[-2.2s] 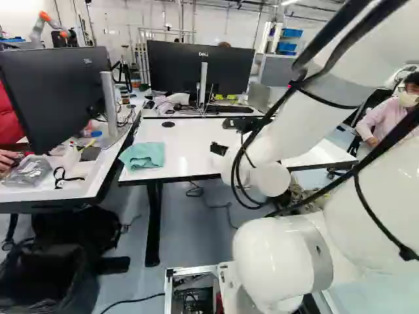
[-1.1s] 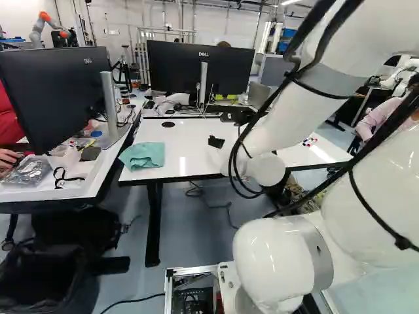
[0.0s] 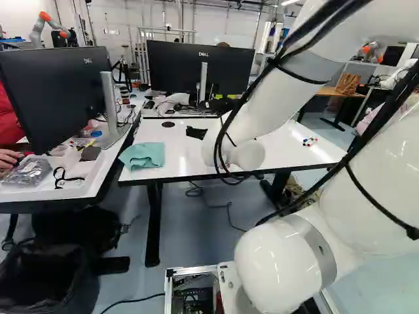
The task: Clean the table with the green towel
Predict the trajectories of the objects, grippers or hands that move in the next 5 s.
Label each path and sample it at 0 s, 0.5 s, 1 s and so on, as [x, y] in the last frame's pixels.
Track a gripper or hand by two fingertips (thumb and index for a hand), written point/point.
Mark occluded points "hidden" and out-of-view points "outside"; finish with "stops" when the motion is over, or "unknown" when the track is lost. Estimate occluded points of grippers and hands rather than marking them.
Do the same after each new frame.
green towel: [143, 156] [143, 156] [143, 156] [143, 156] [143, 156] [143, 156] [143, 155] [144, 154] [145, 152] [153, 149] [165, 143]
robot's right gripper: [190, 127]/[217, 125] [178, 127]/[206, 124] [167, 128]/[195, 123] [156, 131]/[184, 125] [146, 141]/[174, 133] [139, 150]/[167, 140] [139, 159]/[166, 149] [144, 158]/[161, 151] [149, 156]/[155, 154] [156, 148]/[161, 147] [166, 139]/[172, 138]

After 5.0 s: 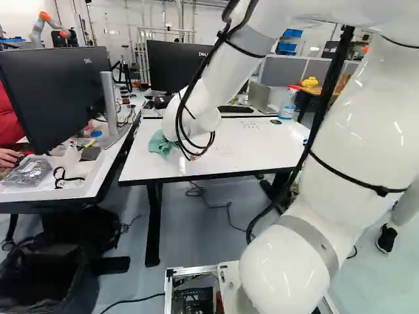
green towel: [165, 143] [176, 142] [187, 141] [198, 141] [206, 141] [211, 142] [210, 145] [211, 148] [211, 149] [212, 150] [218, 152]
robot's right gripper: [166, 139]/[172, 138] [177, 139]/[183, 138] [188, 138]/[193, 138] [199, 138]/[204, 138] [209, 138]/[214, 138] [211, 139]/[217, 138] [212, 143]/[217, 142] [213, 149]/[218, 149] [213, 155]/[219, 155] [213, 155]/[219, 155] [218, 158]/[224, 157]

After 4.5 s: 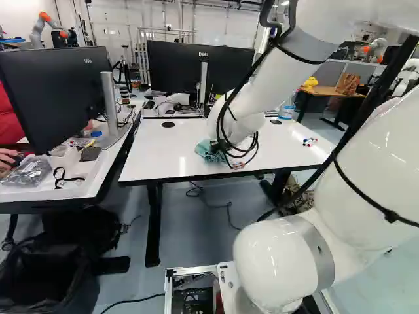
green towel: [212, 150] [218, 152] [225, 152] [230, 149] [230, 144] [226, 141] [219, 142] [220, 143] [224, 145] [227, 147] [229, 143]
hand of red-shirted person scene area on the left: [11, 156]/[20, 154] outside outside outside outside outside [3, 155]/[10, 152] [5, 156]/[13, 153] [8, 157]/[15, 154] [10, 157]/[18, 155] [10, 158]/[19, 156]
robot's right gripper: [213, 155]/[219, 155] [218, 158]/[224, 157] [228, 158]/[233, 158] [233, 153]/[238, 153] [232, 147]/[237, 147] [227, 142]/[232, 143] [220, 145]/[225, 145] [217, 150]/[222, 150] [221, 155]/[226, 155] [229, 152]/[234, 152] [233, 147]/[238, 147]

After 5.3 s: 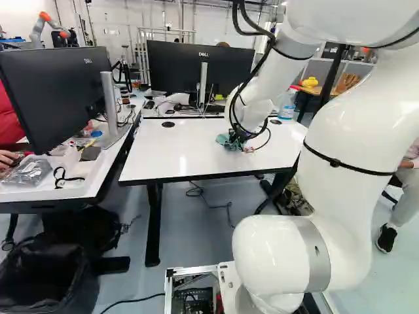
green towel: [230, 141] [225, 141] [219, 142] [213, 146] [212, 147] [204, 147] [197, 148] [189, 150] [194, 147] [205, 141] [214, 138]
robot's right gripper: [232, 144]/[237, 144] [225, 141]/[230, 141] [220, 145]/[225, 145] [215, 150]/[220, 149] [214, 149]/[219, 149] [206, 146]/[211, 146] [195, 148]/[201, 147] [190, 150]/[195, 149] [195, 146]/[201, 145] [206, 139]/[211, 139] [215, 136]/[221, 136]

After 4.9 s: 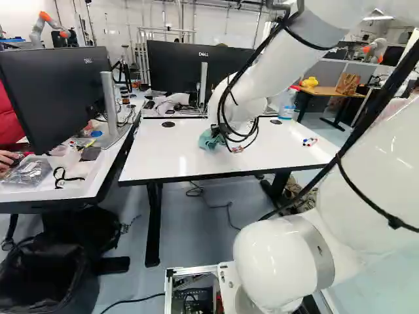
green towel: [213, 139] [221, 135] [228, 133] [235, 130] [241, 128] [247, 126] [252, 124] [253, 124] stops
robot's right gripper: [214, 137]/[219, 137] [222, 134]/[227, 134] [229, 131]/[234, 131] [236, 128]/[241, 128] [243, 125]/[247, 126] [249, 123]/[253, 124] [254, 121]/[258, 121] [259, 119]/[263, 119] [258, 121]/[262, 121] [256, 126]/[261, 127] [256, 127]/[260, 128]

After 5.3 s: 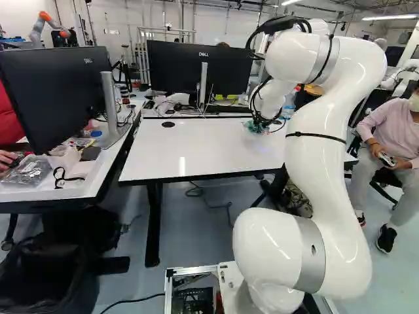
green towel: [255, 126] [256, 125] [256, 124] [255, 122] [250, 120] [246, 121] [244, 123] [241, 125] [243, 128] [248, 129] [253, 128]
robot's right gripper: [256, 127]/[260, 128] [256, 128]/[260, 129] [258, 126]/[262, 127] [256, 123]/[259, 123] [250, 120]/[254, 121] [245, 121]/[249, 122] [241, 123]/[245, 124] [240, 127]/[244, 127] [242, 130]/[246, 131] [249, 131]/[254, 132] [255, 129]/[259, 129]

